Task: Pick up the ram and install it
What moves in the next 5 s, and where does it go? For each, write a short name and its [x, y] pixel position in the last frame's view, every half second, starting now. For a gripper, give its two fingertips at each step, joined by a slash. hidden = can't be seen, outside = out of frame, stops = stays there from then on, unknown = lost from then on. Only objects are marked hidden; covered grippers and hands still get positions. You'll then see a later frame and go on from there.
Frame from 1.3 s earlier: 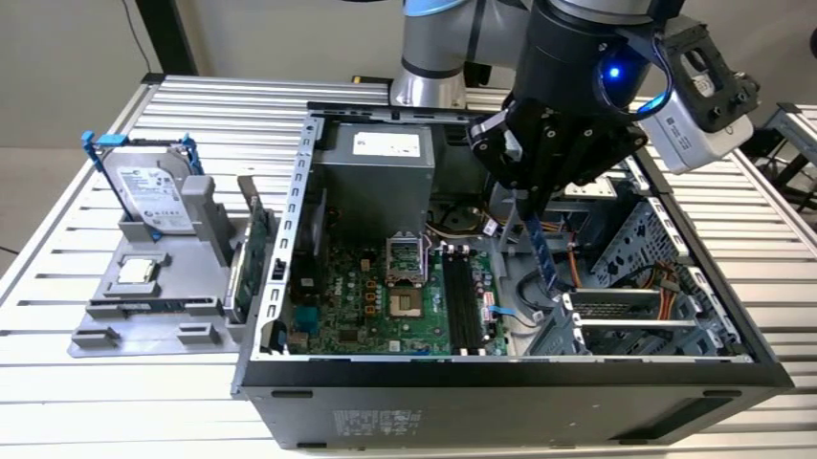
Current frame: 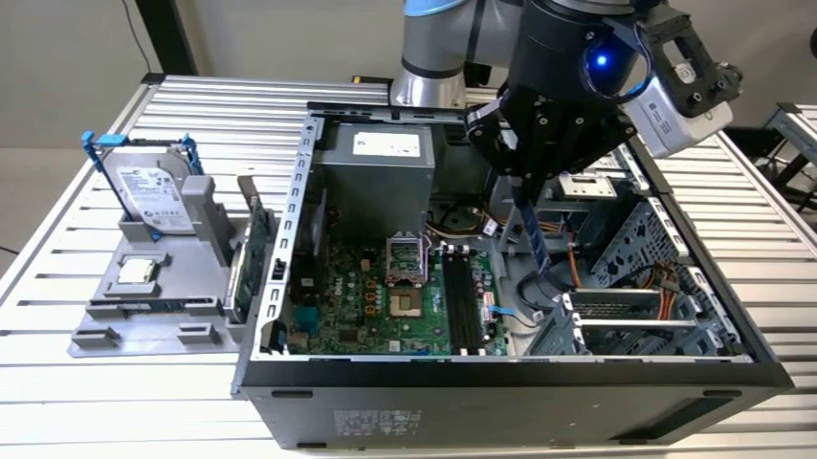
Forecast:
RAM stick: [526, 208] [522, 196] [524, 191] [531, 191] [531, 192] [531, 193] [531, 196] [531, 199] stops
gripper: [524, 200]/[524, 200] [520, 190]/[520, 190] [521, 184]/[521, 184] [527, 184]/[527, 184] [528, 185]/[528, 185] [528, 185]/[528, 185] [528, 186]/[528, 186] stops

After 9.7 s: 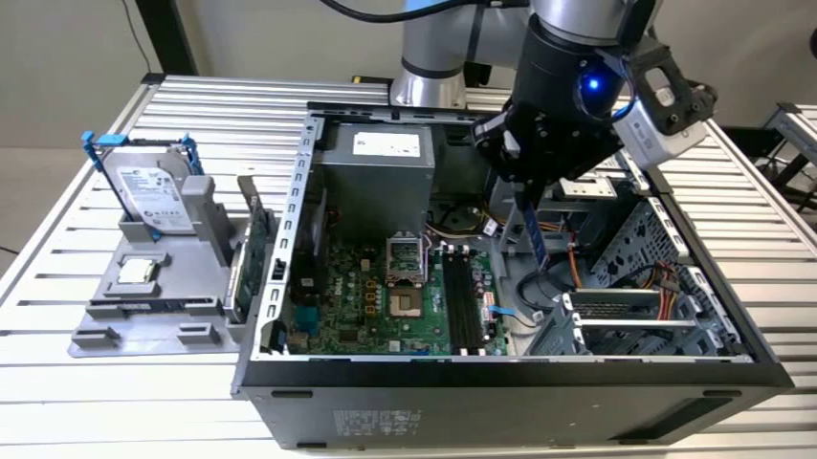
RAM stick: [527, 212] [527, 212] [527, 213] [526, 214] [525, 216] [524, 219] [523, 222] [523, 225] [521, 229] [519, 234] [517, 239]
gripper: [526, 203]/[526, 203] [525, 204]/[525, 204] [525, 205]/[525, 205] [525, 206]/[525, 206] [524, 207]/[524, 207] [523, 211]/[523, 211] [521, 214]/[521, 214] [521, 216]/[521, 216] [520, 219]/[520, 219] [518, 222]/[518, 222] [516, 227]/[516, 227]

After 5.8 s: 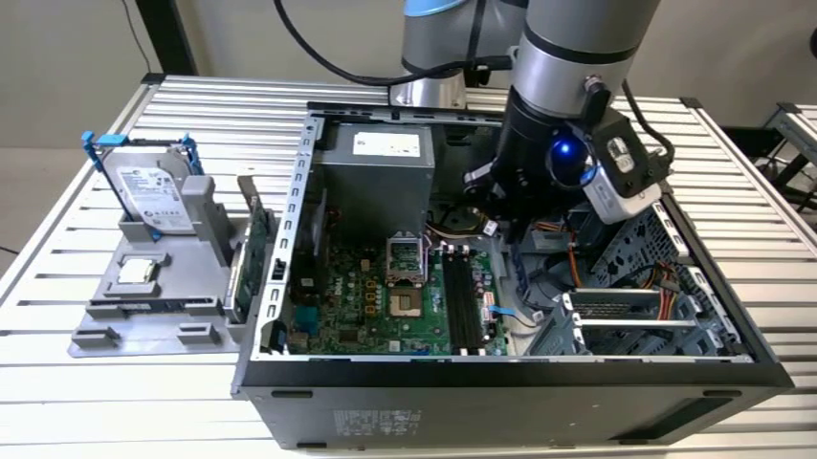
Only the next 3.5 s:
RAM stick: [513, 247] [509, 252] [506, 256] [502, 260] [498, 265] [495, 269] [491, 272] [486, 274]
gripper: [512, 236]/[512, 236] [510, 241]/[510, 241] [507, 247]/[507, 247] [501, 251]/[501, 251] [497, 256]/[497, 256] [495, 258]/[495, 258] [491, 261]/[491, 261] [487, 263]/[487, 263]

